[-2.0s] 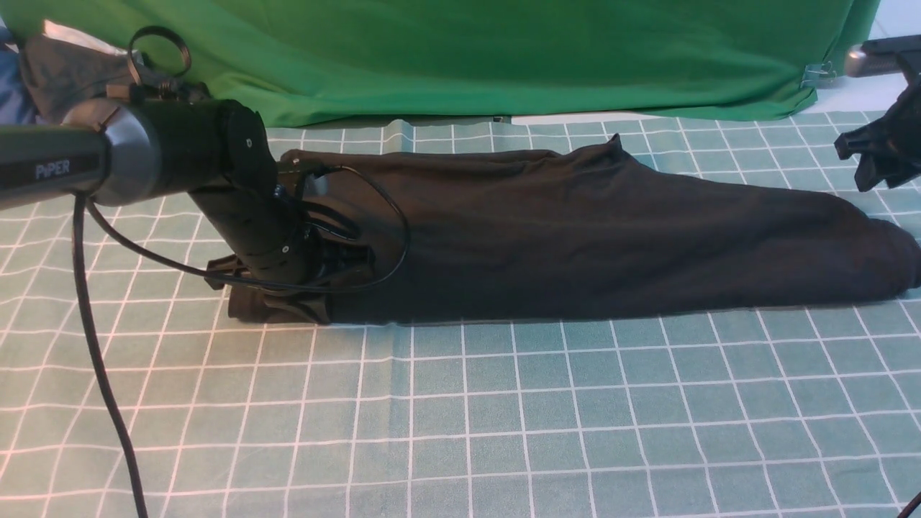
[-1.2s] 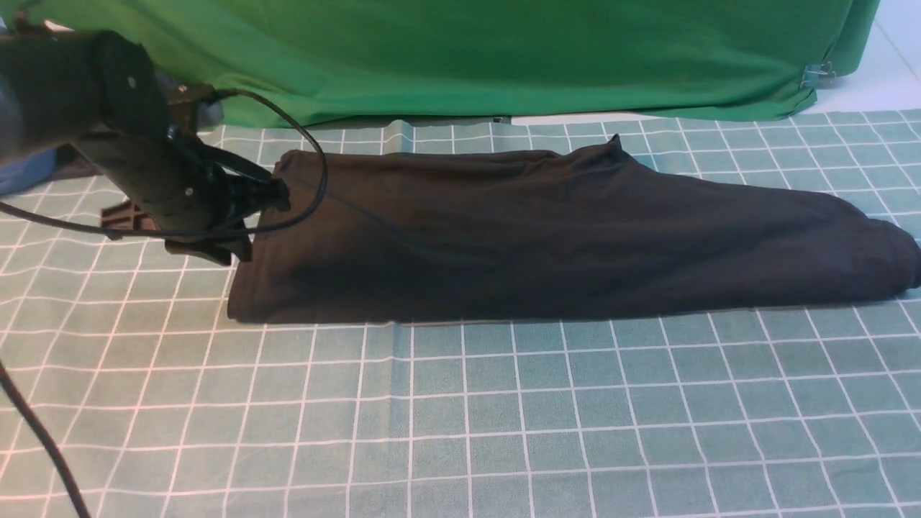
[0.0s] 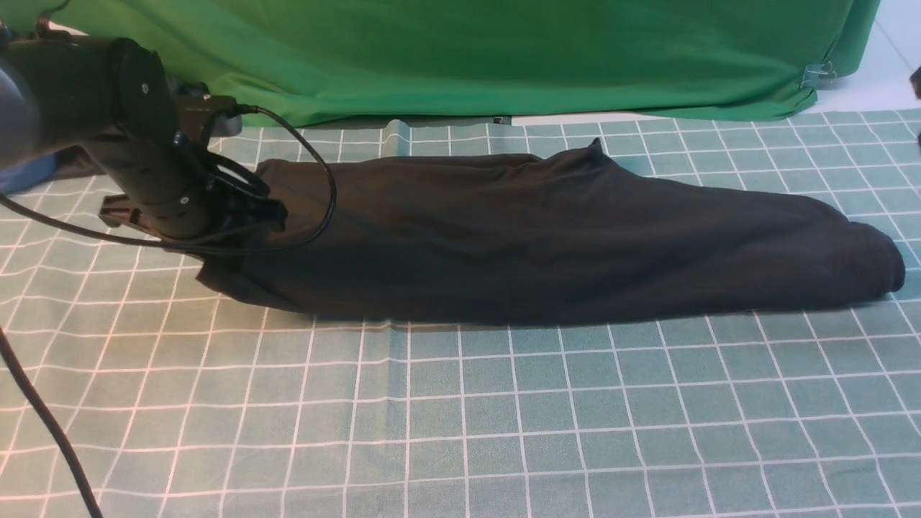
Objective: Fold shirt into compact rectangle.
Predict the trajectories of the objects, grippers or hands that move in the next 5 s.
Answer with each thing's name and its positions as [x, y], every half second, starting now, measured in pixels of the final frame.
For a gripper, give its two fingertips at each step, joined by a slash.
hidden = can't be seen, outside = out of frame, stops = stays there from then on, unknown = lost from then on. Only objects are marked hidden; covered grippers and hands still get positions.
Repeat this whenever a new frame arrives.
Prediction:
dark brown shirt: [531, 240] [528, 240] [531, 243] [512, 318] [493, 393] [473, 426] [473, 426] [473, 426] [473, 426] [486, 419] [489, 417]
robot's left gripper: [229, 260]/[231, 260] [226, 262]/[228, 262] [240, 270]/[242, 270] [170, 310]/[173, 310] [101, 483]/[105, 483] [44, 504]/[64, 502] [71, 444]/[132, 431] [204, 425]/[204, 425] [206, 421]/[206, 421] [206, 425]/[206, 425] [210, 406]/[210, 406]
robot's right gripper: outside [859, 241]/[918, 242] [868, 274]/[875, 274] outside outside outside [911, 355]/outside [601, 285]/[603, 284] [547, 344]/[549, 343] [601, 271]/[602, 271] [553, 244]/[555, 243]

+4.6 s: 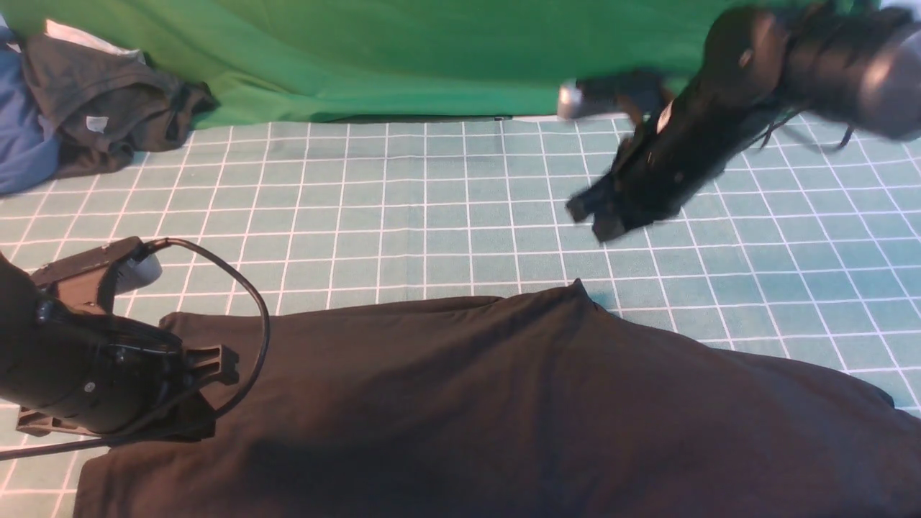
dark brown shirt: [489, 417] [489, 417] [489, 417] [489, 417] [490, 417] [512, 414] [560, 407] [559, 403] [475, 415] [446, 417] [446, 417]
robot's left gripper: [206, 425]/[206, 425] [210, 402]/[210, 401] [204, 404]/[204, 404] [204, 418]/[205, 418] [207, 419]/[208, 419] [209, 420]/[210, 420] [201, 417]/[202, 417] [98, 426]/[99, 425] stops
robot's right gripper: [600, 242]/[602, 241] [531, 283]/[533, 282] [691, 246]/[693, 245] [893, 412]/outside [866, 457]/outside [906, 447]/[916, 447] outside [786, 239]/[796, 238] [440, 342]/[449, 338] [307, 400]/[329, 391] [351, 333]/[390, 308]

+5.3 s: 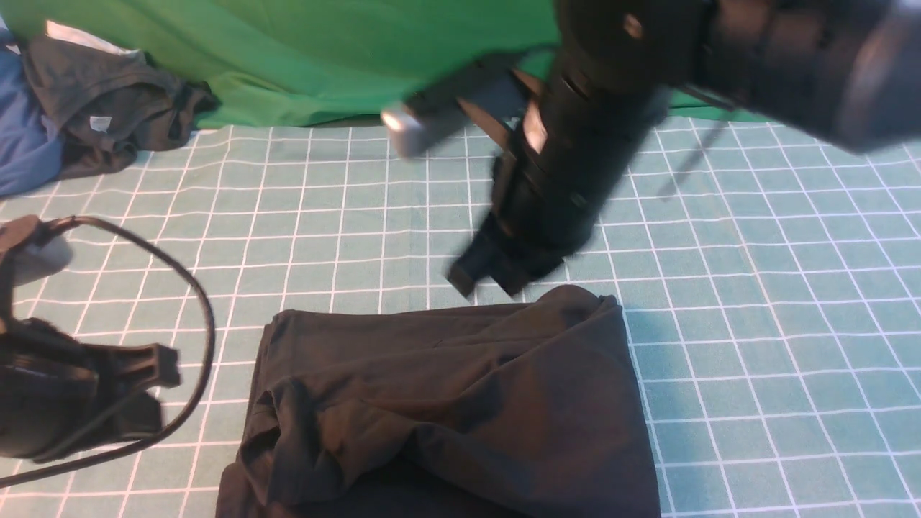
robot's left gripper: [143, 420]/[144, 420] [235, 436]/[259, 428] [268, 456]/[312, 452] [261, 440]/[262, 440] [230, 449]/[241, 453] [163, 389]/[222, 403] [277, 356]/[278, 356] [309, 463]/[309, 463] outside [296, 410]/[297, 410] [294, 459]/[294, 459]
robot's right gripper: [503, 285]/[505, 283] [548, 339]/[550, 337] [539, 330]/[541, 329] [536, 333]/[537, 332] [535, 333]/[537, 332] [564, 342]/[567, 339] [624, 340]/[625, 338] [623, 486]/[624, 485] outside [652, 257]/[655, 256] [616, 327]/[618, 326]

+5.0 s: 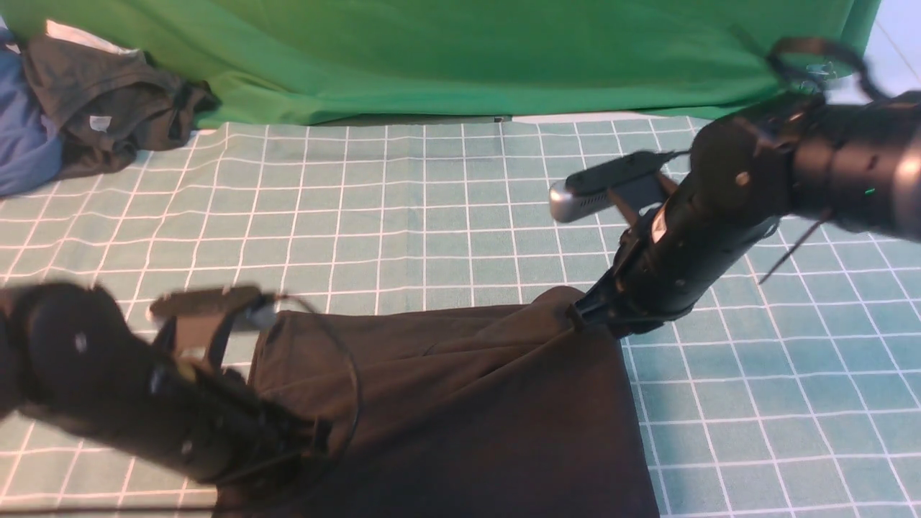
dark brown shirt: [439, 417] [439, 417] [439, 417] [439, 417] [439, 417] [439, 417] [436, 417] [429, 411] [429, 411] [429, 408] [460, 336]
robot's left gripper: [294, 459]/[294, 459] [260, 479]/[261, 479] [190, 365]/[191, 365] [191, 388]/[192, 388] [242, 312]/[264, 310] [239, 341]/[296, 343] [271, 339]/[272, 340] [261, 304]/[262, 304] [261, 303]/[262, 304] [262, 302]/[263, 302] [291, 213]/[292, 213]
robot's right gripper: [616, 327]/[618, 326] [618, 342]/[620, 341] [844, 64]/[846, 63] [905, 103]/[907, 102] [884, 116]/[886, 115] [834, 145]/[836, 145] [788, 176]/[791, 175] [683, 249]/[695, 245] [576, 310]/[625, 304] [561, 323]/[567, 320] [601, 222]/[607, 220]

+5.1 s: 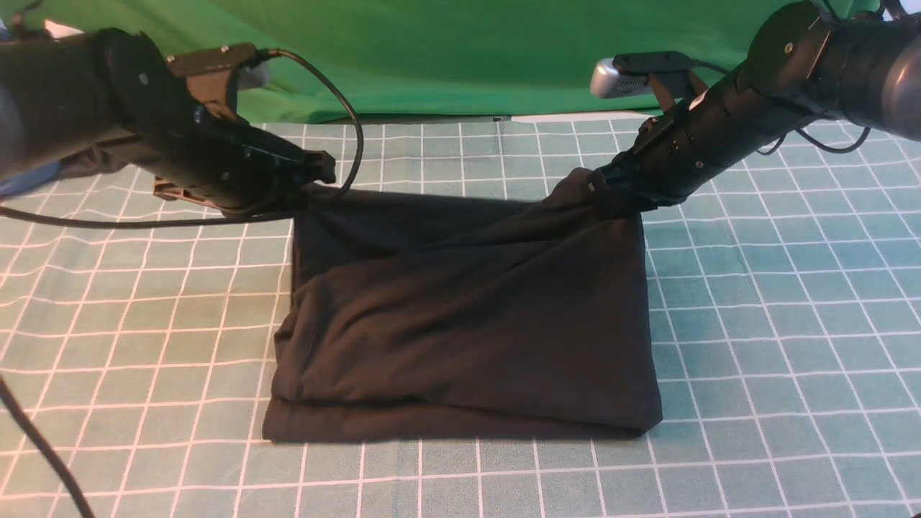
robot's left gripper: [295, 208]/[297, 208] [291, 243]/[314, 240] [222, 117]/[223, 116] outside [30, 294]/[31, 294] [27, 292]/[28, 292] [13, 295]/[15, 295] [34, 400]/[36, 401] [55, 437]/[57, 437] stops
robot's right gripper: [602, 212]/[607, 211] [602, 220]/[636, 209] outside outside outside outside outside outside outside outside outside

